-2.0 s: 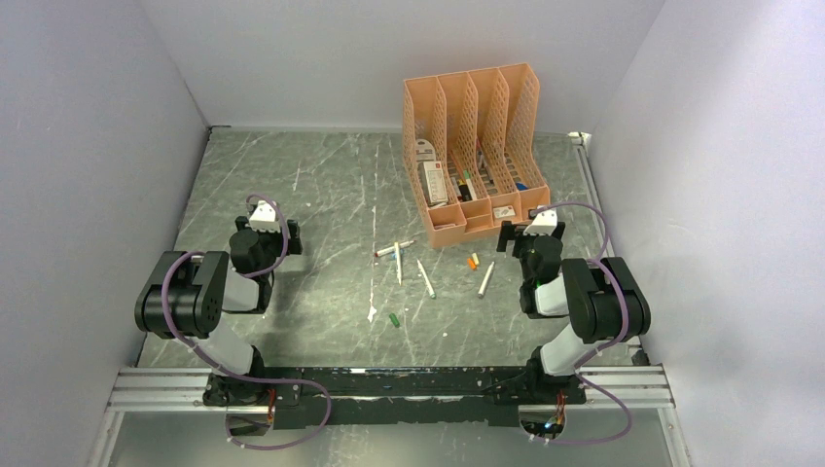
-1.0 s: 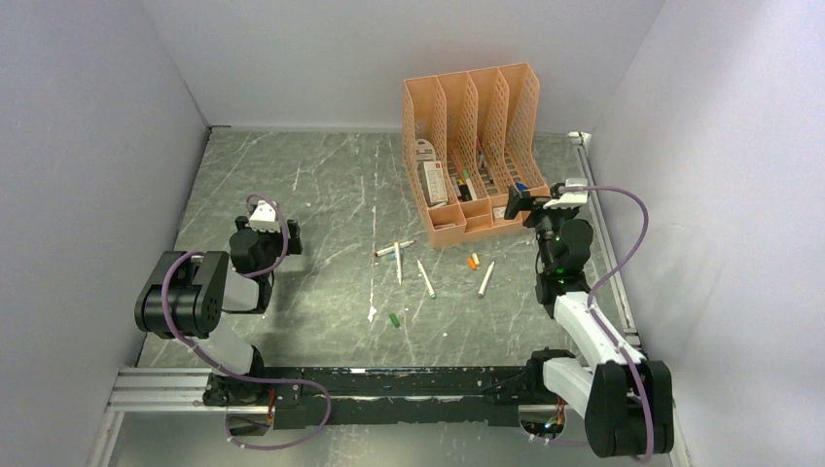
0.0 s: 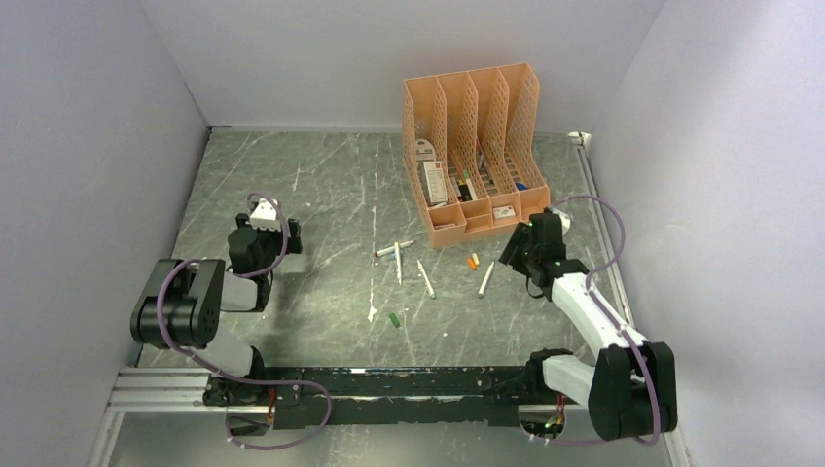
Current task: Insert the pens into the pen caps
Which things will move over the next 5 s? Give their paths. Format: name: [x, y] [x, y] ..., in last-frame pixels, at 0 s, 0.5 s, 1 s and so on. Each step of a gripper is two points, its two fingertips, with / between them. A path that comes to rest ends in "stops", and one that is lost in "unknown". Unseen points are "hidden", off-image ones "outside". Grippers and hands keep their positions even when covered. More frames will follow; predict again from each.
white pen with orange tip: [486, 279] [486, 279] [486, 279] [468, 244] [445, 231] [421, 232] [423, 236] [426, 242] [427, 244] [422, 241] [407, 235]
robot's left gripper: [265, 222]/[298, 226] [268, 202]/[303, 209] [303, 181]/[336, 191] [344, 203]/[360, 214] [398, 234]/[400, 244] [424, 237]/[426, 245] [428, 240]/[428, 240] [434, 247]/[434, 247] [433, 250]/[434, 256] [434, 244]/[436, 247] [429, 245]/[430, 245]
robot's right gripper: [503, 254]/[523, 263] [489, 268]/[506, 273] [491, 274]/[493, 275] [479, 243]/[481, 244] [444, 220]/[445, 220] [421, 224]/[423, 224] [419, 223]/[420, 222] [415, 225]/[427, 219] [421, 222]/[423, 221] [421, 222]/[423, 221] [437, 220]/[453, 218]

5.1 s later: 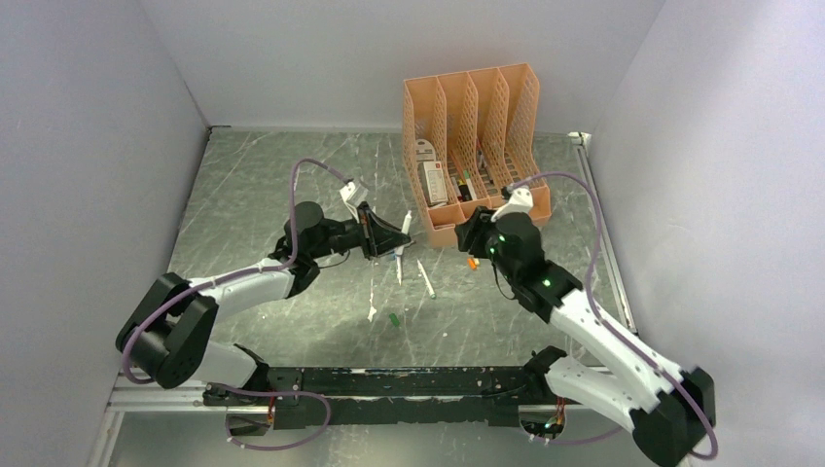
white pen with orange tip: [404, 233] [398, 246] [397, 249] [395, 252] [394, 253] [394, 254] stops
pale yellow pen cap: [476, 258] hidden hidden hidden hidden hidden hidden hidden [478, 241] hidden hidden
robot's left gripper: [409, 237]/[410, 237] [401, 250]/[401, 250] [400, 253]/[400, 253] [399, 255]/[399, 256] [398, 257]/[398, 257] [397, 258]/[397, 258] stops
robot's right gripper: [458, 227]/[473, 228] [469, 266]/[470, 266] [475, 272]/[476, 272] [473, 261]/[474, 261] [470, 248]/[472, 248] [456, 244]/[475, 247] [451, 246]/[470, 249] [453, 250]/[463, 250] [440, 266]/[450, 264] [431, 269]/[457, 266] [430, 265]/[450, 270]

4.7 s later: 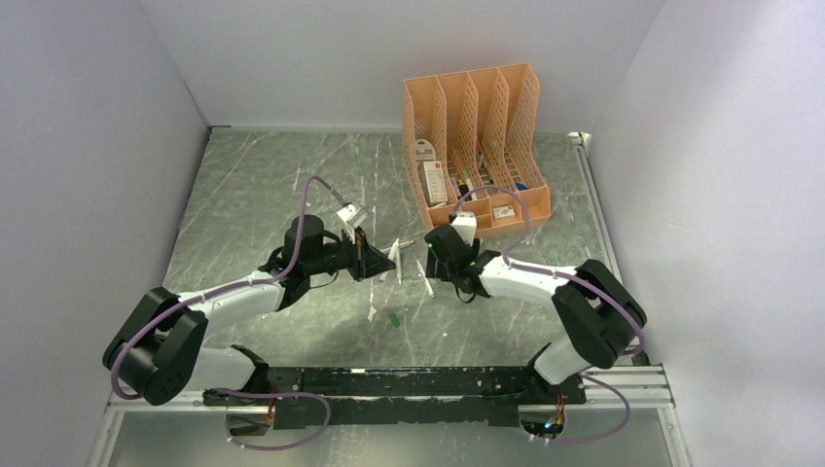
white pen with orange tip: [391, 259] [390, 258] [389, 258] [389, 258] [397, 267] [401, 267] [409, 261] [412, 258] [415, 254] [418, 244] [424, 245]
orange pen cap: hidden hidden hidden hidden hidden [414, 212] [411, 218] [412, 222] [415, 225] [419, 219] [429, 225]
robot's left gripper: [393, 262]/[393, 262] [392, 261]/[392, 261] [392, 261]/[392, 261] [392, 261]/[392, 261] [400, 270]/[400, 270] [408, 271]/[409, 271] [419, 264]/[419, 264] [419, 262]/[419, 263] [421, 258]/[421, 258] [425, 248]/[425, 249] [428, 245]/[428, 245]
robot's right gripper: [433, 266]/[457, 268] [433, 267]/[450, 272] [435, 266]/[450, 270] [440, 266]/[444, 267] [429, 245]/[433, 246] [413, 212]/[416, 212] [409, 222]/[412, 221] [410, 222]/[412, 221] [412, 225]/[415, 224] [414, 228]/[420, 225] [424, 224]/[440, 215]

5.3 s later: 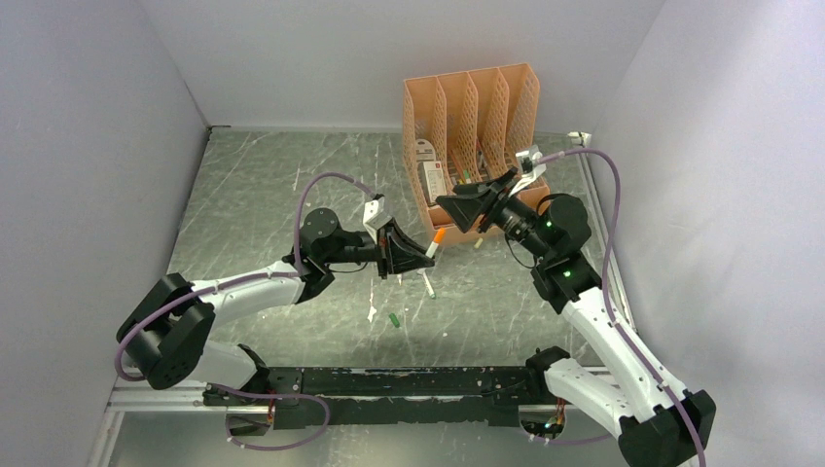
white pen with orange tip: [431, 252] [431, 252] [431, 252] [431, 252] [431, 253] [431, 252] [432, 250] [433, 248] [435, 243] [435, 235] [431, 228]
robot's left gripper: [433, 259]/[433, 259] [432, 259]/[432, 260] [436, 257]/[436, 257] [436, 257]/[436, 258] [436, 260]/[436, 260] [437, 258]/[437, 258] [437, 255]/[437, 256] [441, 250]/[441, 251] [441, 245]/[441, 246] [438, 238]/[438, 238] [436, 231]/[436, 232]
robot's right gripper: [438, 197]/[453, 187] [434, 222]/[438, 210] [433, 230]/[438, 217] [433, 228]/[438, 214] [436, 224]/[442, 209] [433, 223]/[438, 211] [434, 221]/[434, 219] [436, 218]/[438, 216] [438, 215]/[439, 213] [434, 209]/[436, 207] [430, 205]/[432, 202]

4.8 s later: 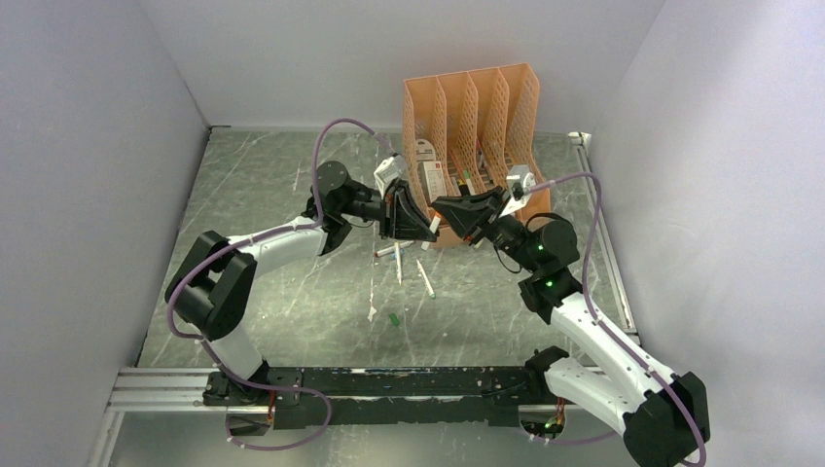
white pen with orange tip: [432, 230] [429, 224] [427, 221] [424, 219] [418, 224] [397, 186] hidden [351, 222] stops
orange pen cap: hidden hidden hidden hidden [425, 204] [401, 164] hidden hidden hidden hidden hidden
robot's left gripper: [437, 233]/[437, 234] [434, 227]/[434, 228] [432, 226]/[432, 226] [428, 223]/[428, 223] [422, 229]/[422, 229] [395, 187]/[395, 187] [352, 211]/[352, 211] [345, 222]/[357, 224] [347, 199]/[359, 201] [354, 201]/[364, 202] [374, 209]/[381, 210]
robot's right gripper: [431, 206]/[433, 204] [431, 203]/[433, 200] [426, 201]/[428, 199] [424, 200]/[426, 197] [408, 227]/[416, 219] [417, 264]/[428, 255] [417, 275]/[429, 268] [422, 273]/[435, 266] [422, 277]/[438, 271] [418, 285]/[427, 281] [423, 272]/[425, 272]

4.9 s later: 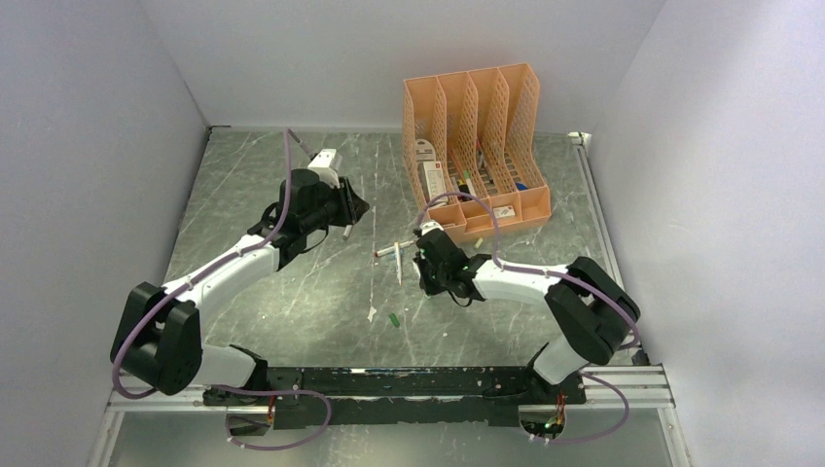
white pen with pale tip: [421, 276] [417, 234] [417, 225] [417, 224] [420, 223] [420, 219] [421, 215] [416, 212] [399, 204] [394, 208] [392, 210]
robot's left gripper: [358, 204]/[367, 205] [395, 208]/[402, 215] [419, 218]/[422, 229] [421, 216]/[425, 226] [429, 216]/[429, 216] [431, 211]/[431, 212] [434, 212]/[434, 216] [432, 214]/[432, 215] [402, 196]/[402, 197] [401, 204]/[401, 204] [397, 207]/[397, 207]
robot's right gripper: [423, 283]/[425, 282] [419, 242]/[421, 242] [424, 229]/[426, 229] [425, 228]/[426, 227] [420, 232]/[422, 231] [416, 236]/[418, 235] [416, 233]/[419, 232] [415, 235]/[425, 230] [465, 256]/[485, 259] [470, 253]/[487, 256] [474, 241]/[484, 242]

